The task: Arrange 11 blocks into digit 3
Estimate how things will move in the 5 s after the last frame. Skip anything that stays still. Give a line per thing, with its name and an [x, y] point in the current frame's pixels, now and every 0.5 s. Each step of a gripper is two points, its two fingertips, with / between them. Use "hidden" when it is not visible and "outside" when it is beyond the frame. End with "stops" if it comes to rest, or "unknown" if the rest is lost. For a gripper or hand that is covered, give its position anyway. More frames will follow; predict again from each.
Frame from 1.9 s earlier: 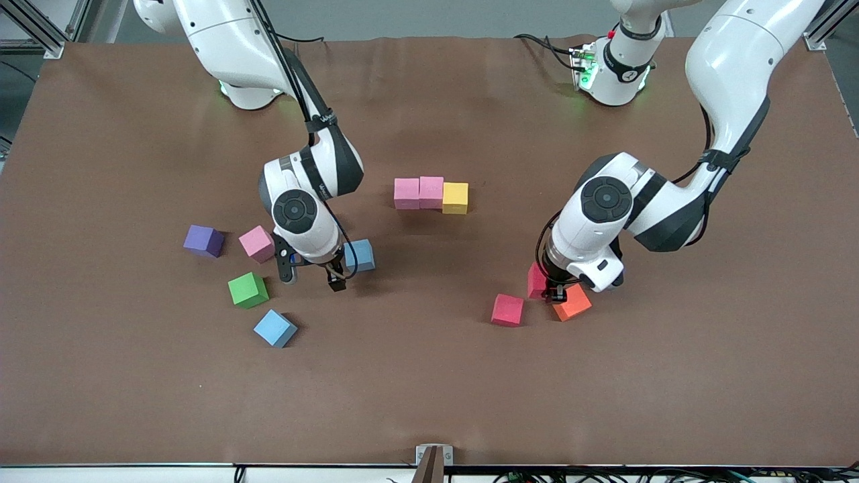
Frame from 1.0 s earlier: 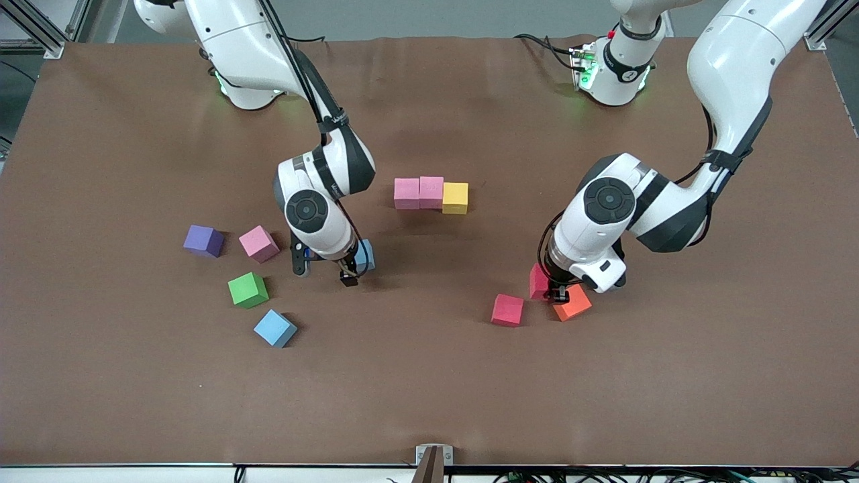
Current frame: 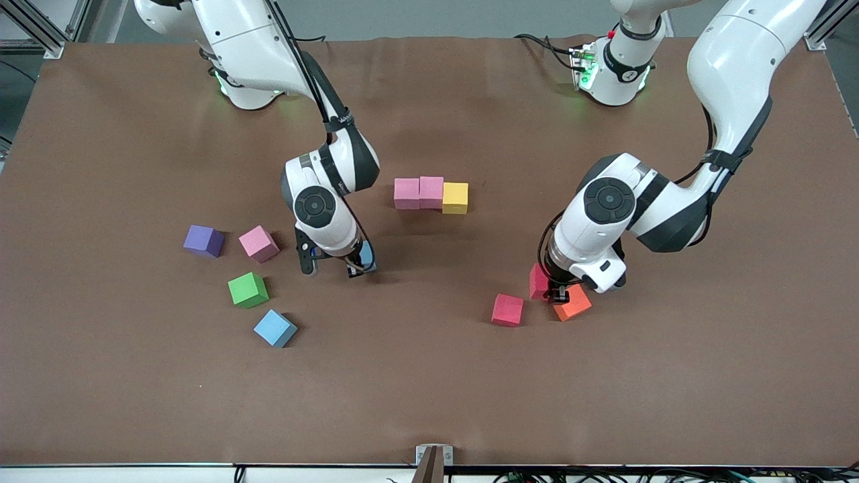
blue cube: [360, 255] [365, 253] [376, 246] [391, 234] [400, 224] [404, 220] stops
robot's right gripper: [355, 249]/[359, 268] [356, 248]/[370, 259] [367, 243]/[385, 248] [385, 231]/[404, 234] [390, 226]/[409, 227] [391, 224]/[410, 225] stops

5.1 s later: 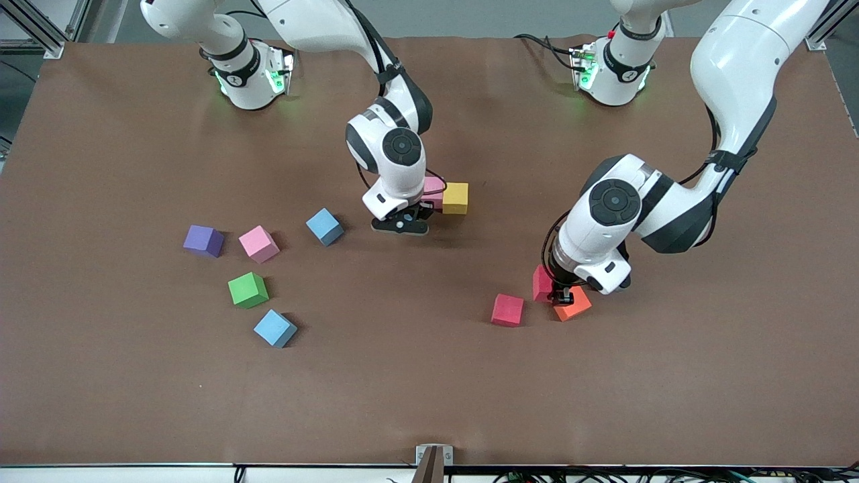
red cube: [548, 283] [548, 283] [548, 283] [545, 280] [541, 274] [541, 269] [539, 267] [541, 271] stops
robot's left gripper: [552, 298]/[550, 275] [552, 298]/[550, 274] [552, 298]/[550, 274] [548, 294]/[546, 271] [546, 289]/[545, 265] [546, 284]/[546, 260] [542, 282]/[543, 259] [545, 285]/[545, 262] stops
robot's right gripper: [395, 219]/[414, 220] [395, 219]/[414, 220] [395, 218]/[414, 219] [395, 217]/[414, 219] [396, 216]/[414, 218] [396, 216]/[415, 218] [391, 215]/[419, 218] [386, 216]/[420, 220] [372, 224]/[407, 229] [314, 220]/[348, 238] [298, 225]/[329, 246]

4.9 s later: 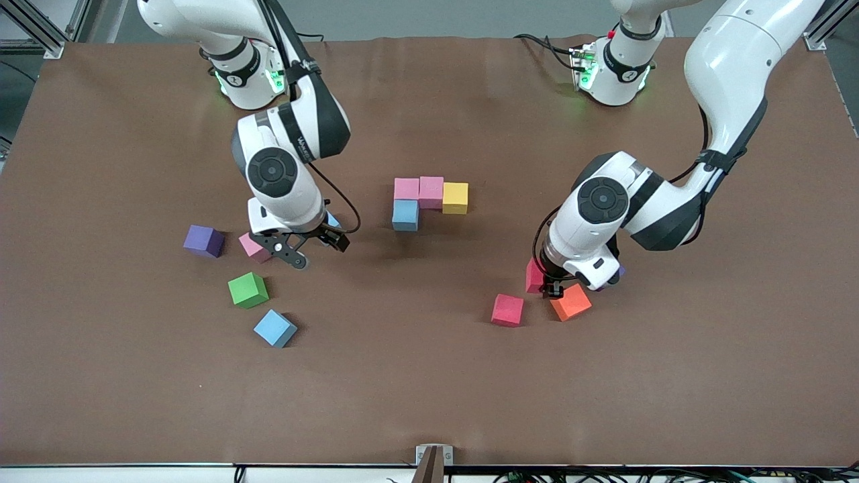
blue cube: [323, 227] [323, 227] [323, 227] [323, 227] [325, 227] [341, 231] [358, 236] [382, 239] [397, 241] stops
robot's right gripper: [304, 225]/[336, 245] [290, 222]/[317, 243] [297, 218]/[321, 239] [309, 216]/[332, 236] [316, 221]/[329, 234] [330, 224]/[346, 231] [344, 232]/[363, 235] [372, 246]/[392, 246] [385, 246]/[405, 247] stops

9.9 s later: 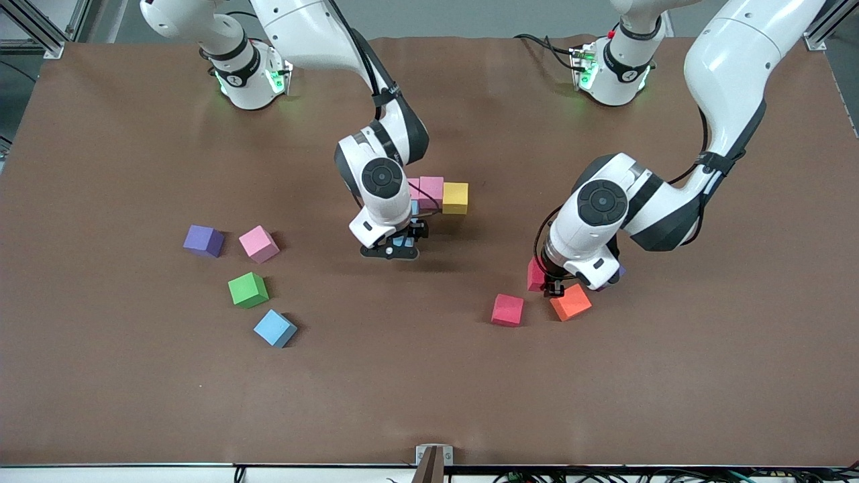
red cube: [540, 274] [540, 274] [540, 274] [540, 274] [540, 274] [540, 274] [535, 273] [507, 269] [464, 264] [433, 255] [427, 252]
robot's left gripper: [545, 289]/[545, 266] [546, 289]/[545, 266] [545, 289]/[545, 266] [545, 289]/[544, 266] [545, 289]/[544, 266] [545, 289]/[544, 266] [543, 288]/[543, 265] [509, 281]/[509, 258] [465, 280]/[465, 258] [432, 269]/[433, 249] [427, 263]/[427, 243]
robot's right gripper: [381, 237]/[415, 238] [383, 238]/[418, 239] [386, 237]/[421, 237] [388, 237]/[423, 237] [391, 235]/[426, 235] [391, 235]/[426, 235] [387, 238]/[422, 239] [335, 246]/[373, 251] [240, 235]/[278, 250] [188, 235]/[224, 257] [185, 263]/[216, 288]

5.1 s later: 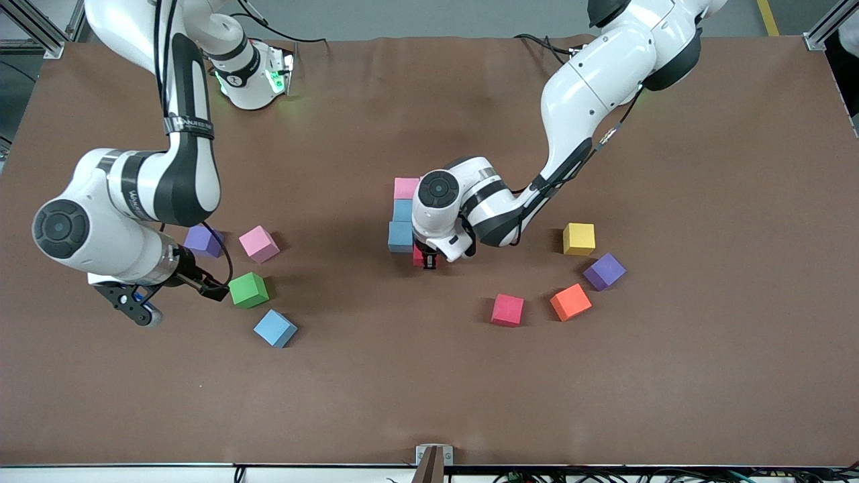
blue cube: [275, 329] [275, 329] [275, 329] [275, 329] [275, 329] [276, 329] [277, 329] [279, 329] [305, 323] [339, 310] [365, 297]
robot's left gripper: [427, 263]/[427, 243] [432, 260]/[432, 240] [435, 256]/[433, 236] [432, 251]/[430, 231] [432, 251]/[431, 231] [431, 251]/[431, 231] [430, 250]/[430, 230] [430, 251]/[429, 226] [430, 256]/[430, 223] [444, 256]/[447, 222] [509, 294]/[511, 256]
robot's right gripper: [191, 266]/[223, 290] [215, 284]/[242, 309] [230, 307]/[253, 331] [245, 319]/[268, 345] [256, 321]/[279, 346] [263, 320]/[284, 342] [268, 322]/[284, 336] [265, 323]/[285, 334] [290, 318]/[311, 327] [332, 304]/[355, 309] [357, 291]/[380, 293]

